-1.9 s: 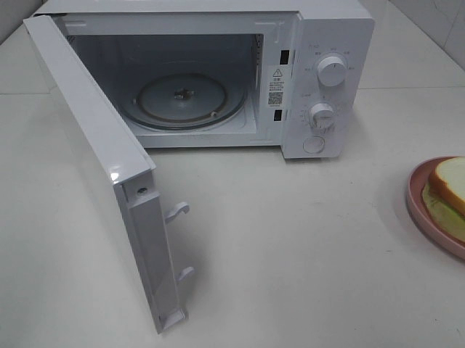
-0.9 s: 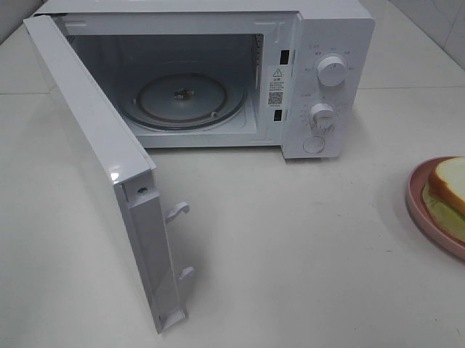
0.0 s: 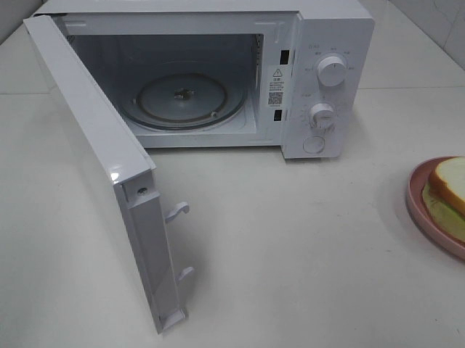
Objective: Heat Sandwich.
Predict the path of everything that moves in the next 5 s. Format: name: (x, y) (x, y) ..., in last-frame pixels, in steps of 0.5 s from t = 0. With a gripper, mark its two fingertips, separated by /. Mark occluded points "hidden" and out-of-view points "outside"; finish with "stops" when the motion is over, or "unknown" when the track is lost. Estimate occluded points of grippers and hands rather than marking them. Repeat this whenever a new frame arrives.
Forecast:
white microwave door: (105, 167) (105, 167) (105, 167) (105, 167) (105, 167) (108, 165) (154, 131) (167, 103) (169, 94) stops
black robot gripper: outside outside outside outside outside (43, 113)/(44, 146) (102, 111)/(101, 146) (152, 108)/(154, 140) (203, 99)/(212, 124) (252, 85)/(268, 107) (277, 77)/(298, 99)

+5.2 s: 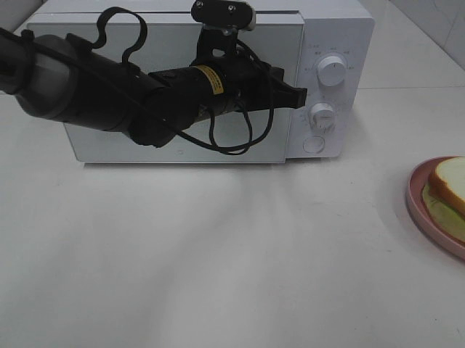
black robot gripper: (283, 75)/(305, 97) (286, 76)/(311, 97) (287, 77)/(312, 97) (283, 73)/(307, 91) (303, 71)/(327, 84) (316, 115)/(330, 127) (294, 166)/(290, 187) (224, 175)/(211, 204) outside outside outside

